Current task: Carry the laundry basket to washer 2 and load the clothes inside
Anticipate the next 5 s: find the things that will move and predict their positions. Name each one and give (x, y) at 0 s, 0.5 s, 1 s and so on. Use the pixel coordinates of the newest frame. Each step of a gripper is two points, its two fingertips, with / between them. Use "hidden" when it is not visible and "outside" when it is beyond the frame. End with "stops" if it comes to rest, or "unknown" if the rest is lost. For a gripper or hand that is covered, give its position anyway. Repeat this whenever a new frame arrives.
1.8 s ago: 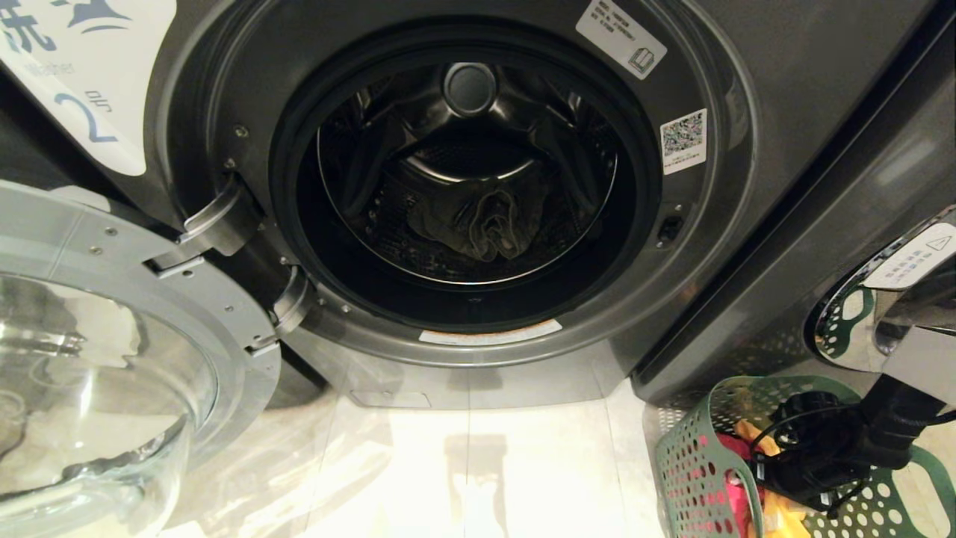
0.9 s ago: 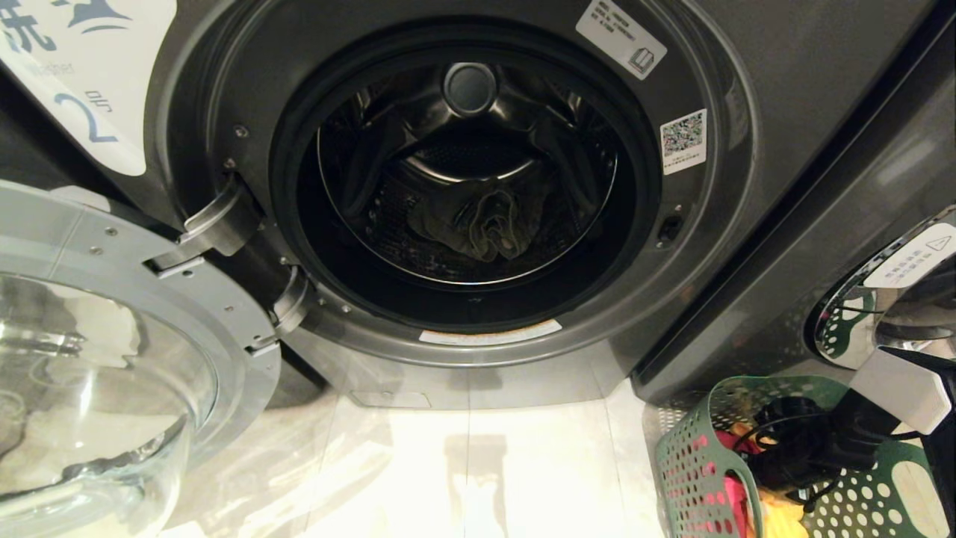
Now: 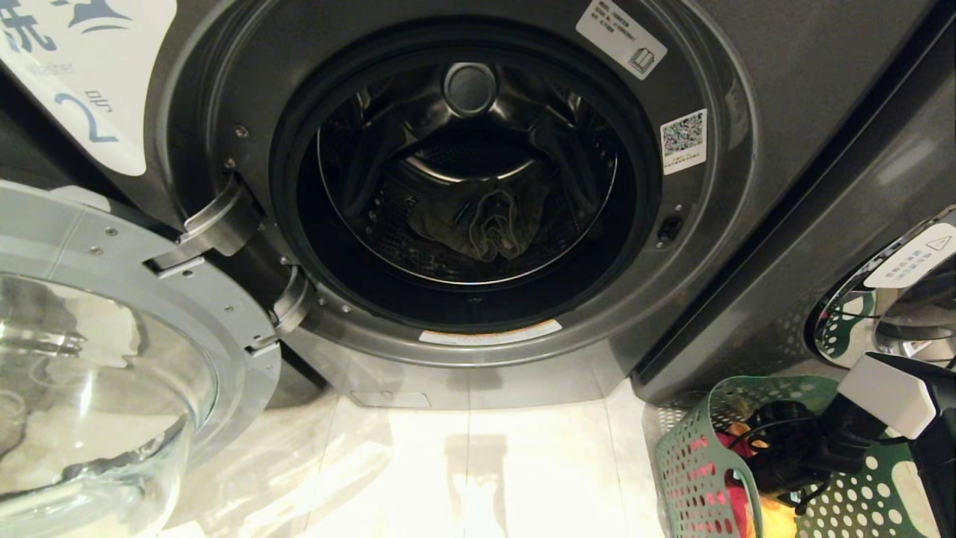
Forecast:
red garment: (753, 486) (753, 486) (762, 495) (809, 483) (848, 449) (856, 403) (842, 398) (676, 347) (526, 299) (497, 271) (496, 279)
yellow garment: (772, 492) (773, 491) (781, 483) (842, 441) (881, 380) (852, 319) (777, 329) (633, 276) (504, 225) (486, 185) (478, 202)
robot's right gripper: (732, 483)/(744, 488) (739, 487)/(743, 488) (769, 496)/(774, 497) (850, 499)/(856, 501) outside outside (919, 308)/(925, 302) (720, 249)/(726, 245) (570, 225)/(576, 223) (540, 162)/(546, 161) (528, 163)/(532, 162)

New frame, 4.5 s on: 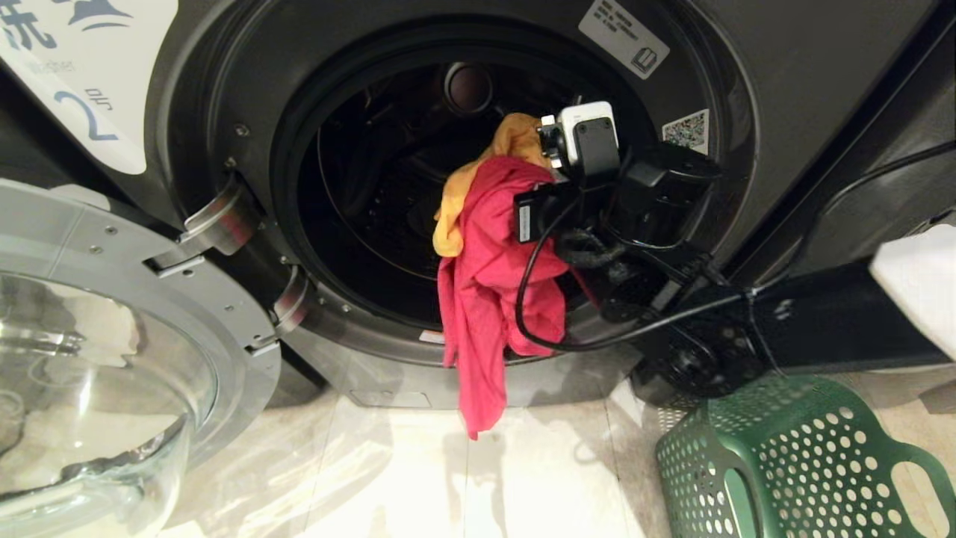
yellow garment: (487, 184) (479, 201) (471, 219) (468, 226) stops
robot's right gripper: (541, 166)/(546, 165) (529, 159)/(533, 158) (510, 184)/(545, 175) (494, 213)/(548, 204) (449, 335)/(518, 321) (462, 366)/(532, 354) (457, 351)/(521, 343) (466, 349)/(509, 344) (484, 347)/(486, 347) (485, 329)/(488, 329) (488, 220)/(490, 220)

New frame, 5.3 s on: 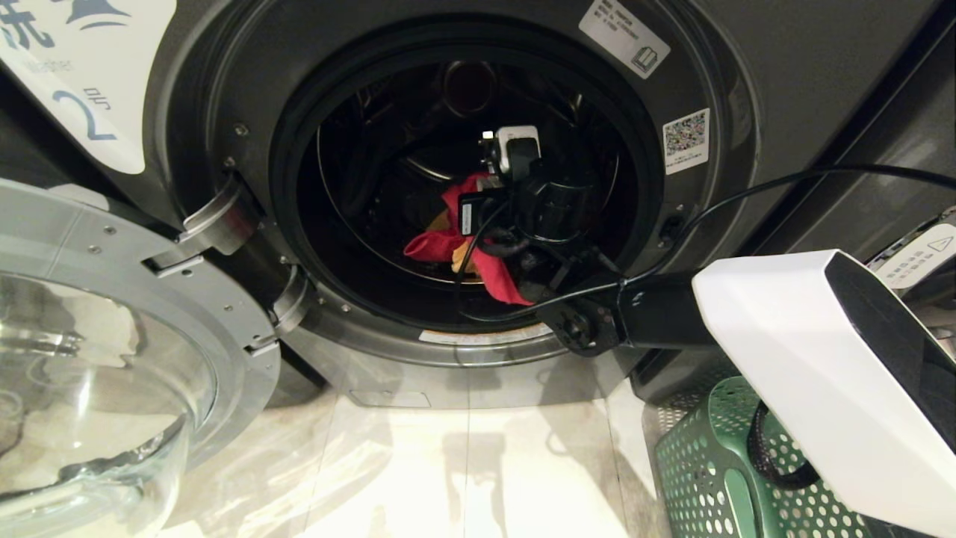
red garment: (484, 239) (481, 254) stops
yellow garment: (466, 236) (470, 228) (474, 222) stops
robot's right gripper: (484, 173)/(487, 173) (485, 197)/(503, 192) (474, 216)/(519, 209) (454, 268)/(508, 270) (465, 294)/(520, 288) (476, 290)/(509, 286) (502, 242)/(504, 242) (496, 229)/(498, 229) (481, 301)/(483, 302) (485, 306)/(487, 306) (500, 241)/(502, 241)

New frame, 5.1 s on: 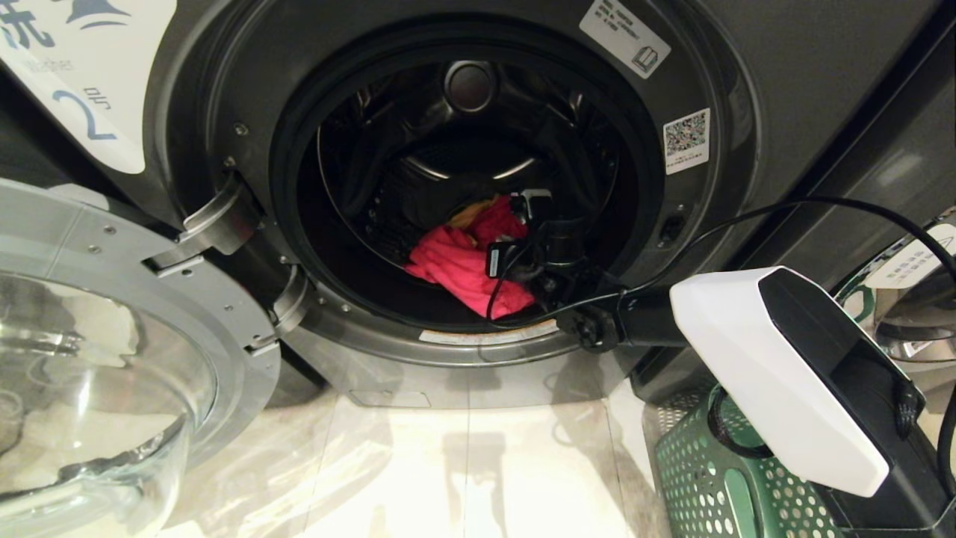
red garment: (482, 259) (484, 259) (485, 260) (507, 262) (570, 267) (633, 273) (653, 273) (650, 270) (653, 263) (658, 256) (659, 253)
yellow garment: (476, 218) (476, 218) (476, 218) (497, 220) (557, 224) (618, 229) (638, 230) stops
robot's right gripper: (502, 234)/(504, 234) (503, 225)/(506, 225) (560, 324)/(563, 323) (671, 432)/(674, 430) (686, 428)/(688, 425) (681, 395)/(683, 393) (618, 333)/(621, 332) (598, 309)/(601, 308) (628, 281)/(630, 281) (648, 262)/(651, 261) (665, 234)/(667, 234)

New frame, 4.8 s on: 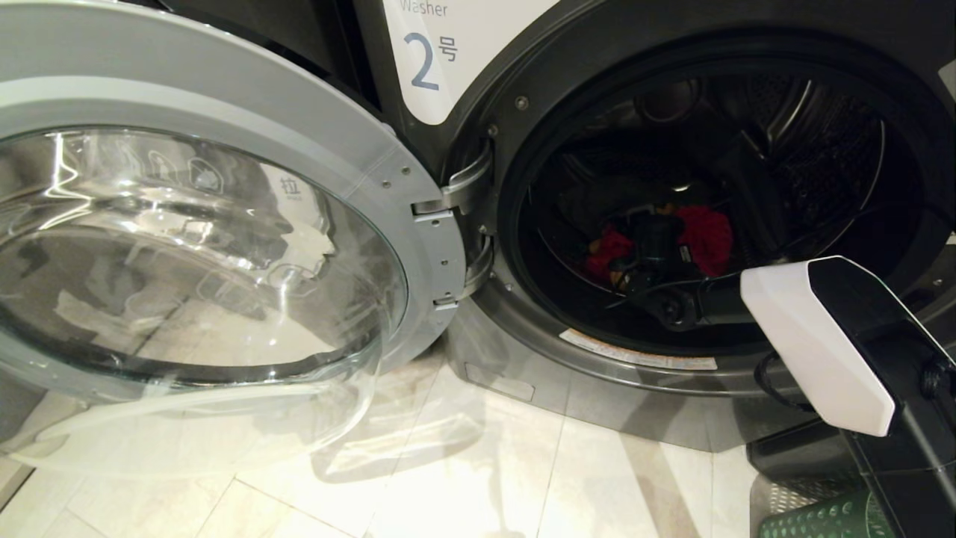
robot's right gripper: (662, 249)/(664, 248) (662, 217)/(664, 217) (633, 236)/(635, 236) (654, 261)/(657, 261) (831, 374)/(834, 373) outside outside outside outside stops

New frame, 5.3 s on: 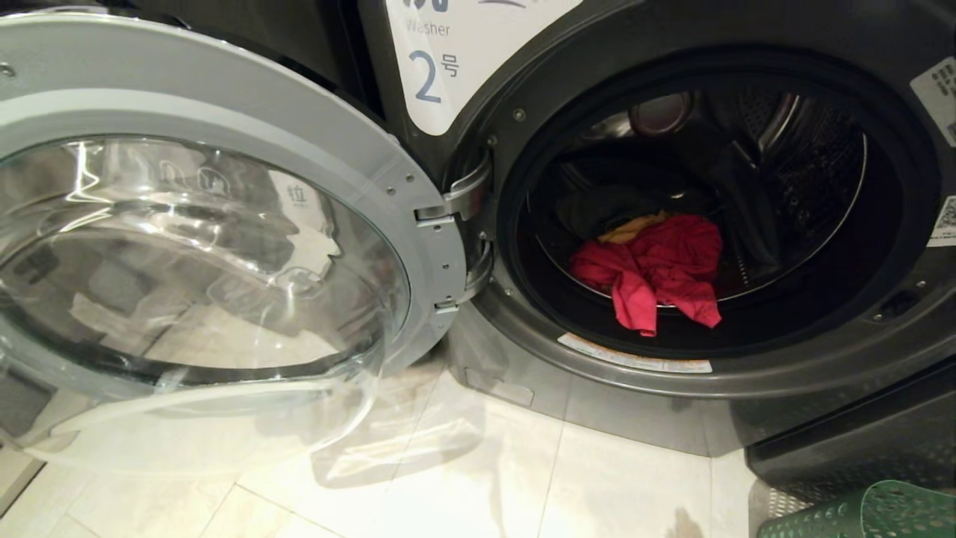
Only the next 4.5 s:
red garment: (654, 269) (640, 290) (617, 300) (590, 304) (562, 307) (537, 303) (518, 295) (517, 280) (517, 267) (517, 267)
yellow garment: (632, 232) (620, 259) (598, 271) (571, 275) (544, 280) (519, 279) (501, 273) (501, 261) (502, 251) (502, 251)

